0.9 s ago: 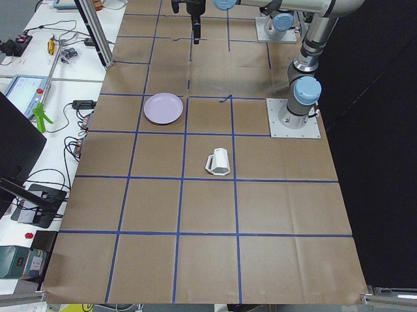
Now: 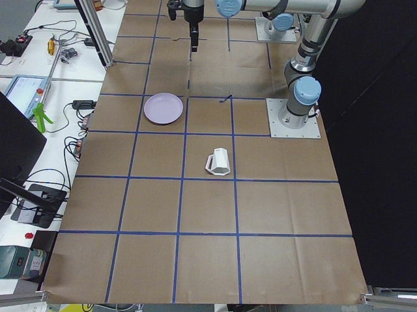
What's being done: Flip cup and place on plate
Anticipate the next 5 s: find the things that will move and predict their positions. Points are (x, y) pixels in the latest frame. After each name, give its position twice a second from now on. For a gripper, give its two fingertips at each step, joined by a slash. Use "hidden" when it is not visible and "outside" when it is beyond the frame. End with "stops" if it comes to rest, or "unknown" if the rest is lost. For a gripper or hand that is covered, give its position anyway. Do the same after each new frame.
black robot gripper: (194, 52)/(194, 49) (201, 91)/(201, 88) (209, 121)/(209, 120) (216, 146)/(216, 146) (224, 170)/(224, 173) (226, 170)/(226, 175) (226, 161)/(226, 168) (225, 158)/(225, 164) (222, 157)/(222, 163) (220, 157)/(220, 160) (219, 150)/(219, 152)

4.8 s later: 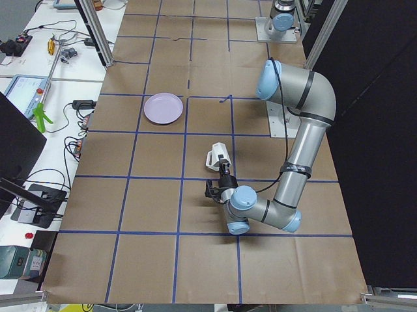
white faceted cup: (219, 157) hidden hidden hidden (173, 81) (164, 82) (159, 85) (160, 91) (162, 98) (163, 101) (163, 101)
black robot gripper: (220, 155)/(220, 157) (218, 143)/(218, 145) (215, 131)/(215, 133) (200, 106)/(200, 107) (174, 74)/(174, 72) (166, 75)/(166, 73) (160, 77)/(160, 75) (160, 85)/(160, 82) (159, 92)/(160, 89) (166, 88)/(166, 84) (180, 70)/(180, 67)

